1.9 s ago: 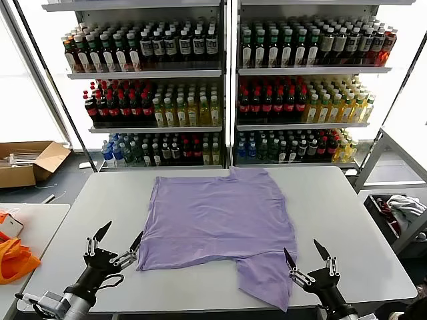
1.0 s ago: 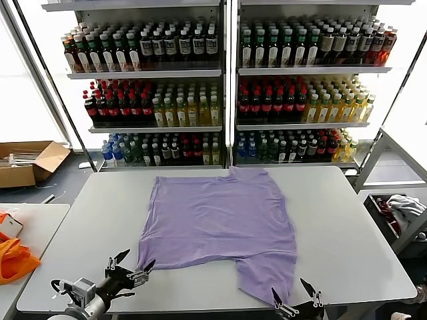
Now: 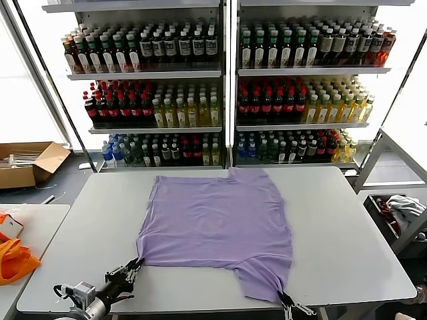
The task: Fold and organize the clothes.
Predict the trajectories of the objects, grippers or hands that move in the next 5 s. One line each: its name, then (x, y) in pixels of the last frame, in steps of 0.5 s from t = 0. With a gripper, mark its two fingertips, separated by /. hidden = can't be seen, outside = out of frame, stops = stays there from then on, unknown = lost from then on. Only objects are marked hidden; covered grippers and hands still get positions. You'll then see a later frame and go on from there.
purple T-shirt: (221, 227) (221, 231) (219, 238) (219, 238) (217, 225) (217, 221) (217, 217) (217, 217) (217, 217) (216, 225) (215, 236)
robot's left gripper: (140, 263)/(142, 263) (140, 265)/(142, 266) (135, 273)/(137, 274) (136, 263)/(138, 264) (139, 234)/(140, 235) (141, 222)/(143, 223) (131, 223)/(146, 227) (133, 235)/(154, 241) (140, 239)/(148, 241) (141, 244)/(142, 244) (142, 256)/(144, 256)
robot's right gripper: (279, 292)/(277, 292) (278, 291)/(276, 292) (283, 298)/(281, 299) (285, 263)/(283, 264) (281, 222)/(279, 223) (265, 204)/(262, 205) (286, 209)/(269, 213) (303, 235)/(278, 237) (293, 242)/(278, 243) (285, 246)/(283, 246) (295, 258)/(293, 259)

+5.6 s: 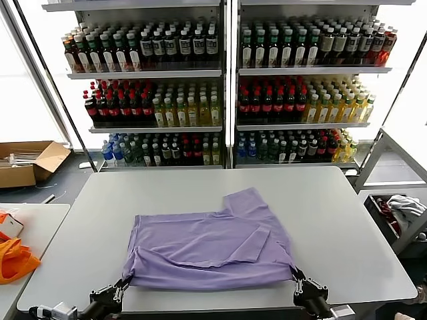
purple T-shirt: (213, 249) (212, 250) (211, 251) (209, 251) (209, 251) (209, 248) (209, 246) (209, 248) (212, 258) (214, 263) (214, 263)
robot's left gripper: (127, 276)/(128, 276) (102, 263)/(118, 268) (102, 230)/(127, 240) (122, 214)/(143, 223) (128, 213)/(145, 219) (141, 216)/(147, 218) (139, 215)/(140, 215) (141, 217)/(142, 217) (140, 245)/(141, 246) (132, 250)/(142, 255) (119, 246)/(145, 253)
robot's right gripper: (291, 267)/(287, 267) (308, 246)/(288, 252) (295, 204)/(273, 214) (271, 186)/(253, 195) (257, 191)/(242, 199) (249, 195)/(244, 198) (248, 186)/(247, 187) (264, 199)/(263, 199) (275, 233)/(274, 233) (287, 234)/(279, 238) (318, 219)/(292, 226)

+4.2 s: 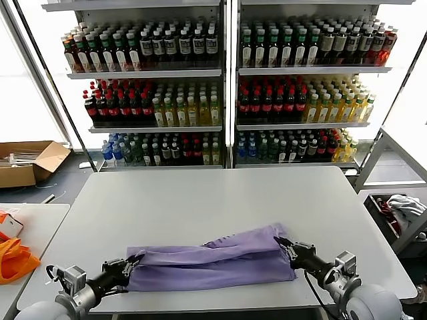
purple T-shirt: (213, 263) (214, 263) (214, 263) (215, 263) (215, 263) (208, 263) (161, 258) (157, 255) (172, 257) (177, 258) (180, 259)
robot's left gripper: (141, 255)/(144, 256) (124, 244)/(141, 251) (123, 252)/(150, 255) (123, 268)/(148, 263) (136, 269)/(145, 267) (136, 259)/(138, 259) (80, 233)/(82, 233) (107, 220)/(109, 220) (170, 229)/(171, 229) (201, 239)/(204, 239) (205, 252)/(219, 253)
robot's right gripper: (277, 241)/(276, 242) (299, 223)/(284, 230) (323, 221)/(295, 229) (330, 223)/(300, 231) (329, 219)/(299, 227) (331, 215)/(301, 222) (329, 213)/(299, 220) (324, 214)/(295, 219) (327, 219)/(298, 224) (329, 218)/(300, 223) (327, 216)/(297, 221)

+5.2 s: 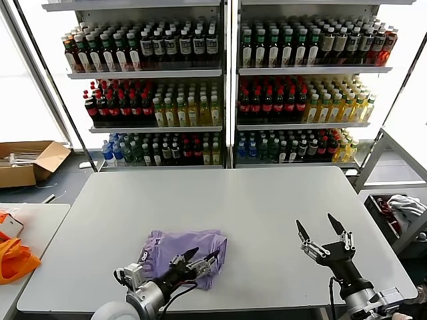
purple T-shirt: (181, 259) (181, 259) (181, 259) (181, 259) (183, 259) (171, 258) (109, 245) (93, 236) (137, 245) (174, 243) (198, 242)
robot's left gripper: (193, 246)/(213, 249) (137, 228)/(161, 231) (133, 239)/(158, 242) (142, 245)/(166, 246) (150, 251)/(163, 251) (143, 251)/(146, 250) (73, 231)/(76, 230) (74, 214)/(77, 214) (160, 245)/(163, 245) (207, 232)/(211, 230) (201, 220)/(219, 214)
robot's right gripper: (327, 215)/(298, 221) (325, 216)/(296, 222) (325, 216)/(295, 222) (325, 219)/(295, 225) (327, 216)/(297, 222) (330, 215)/(299, 221) (326, 215)/(297, 221) (329, 212)/(299, 219) (328, 218)/(298, 225) (320, 228)/(290, 235) (295, 234)/(269, 239)

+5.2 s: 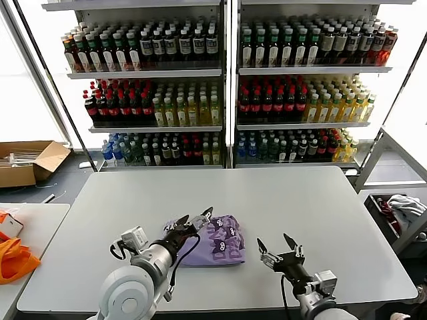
purple T-shirt: (204, 243) (201, 242) (198, 241) (218, 245) (231, 247) stops
robot's left gripper: (187, 215)/(209, 208) (165, 221)/(189, 214) (162, 230)/(186, 223) (161, 231)/(185, 225) (163, 229)/(187, 223) (161, 231)/(186, 225) (161, 234)/(185, 227) (159, 234)/(183, 227) (155, 236)/(180, 229) (153, 233)/(178, 227) (140, 221)/(166, 217)
robot's right gripper: (279, 236)/(254, 239) (242, 237)/(226, 239) (232, 237)/(229, 238) (259, 237)/(257, 237) (279, 235)/(268, 237) (267, 221)/(242, 227) (251, 226)/(229, 232) (247, 211)/(223, 218) (224, 229)/(201, 239) (237, 210)/(211, 220) (300, 196)/(270, 203)

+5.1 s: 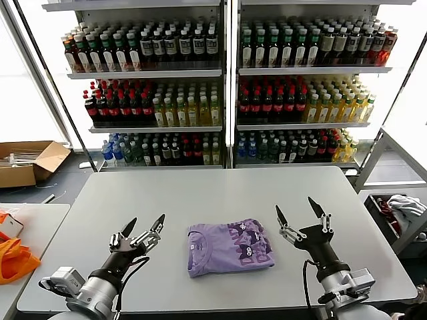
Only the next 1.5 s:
robot's left gripper: (137, 219)/(163, 216) (115, 208)/(141, 206) (105, 206)/(132, 205) (94, 203)/(122, 201)
robot's right gripper: (309, 199)/(278, 206) (332, 207)/(299, 213) (340, 213)/(305, 219) (341, 214)/(307, 221)

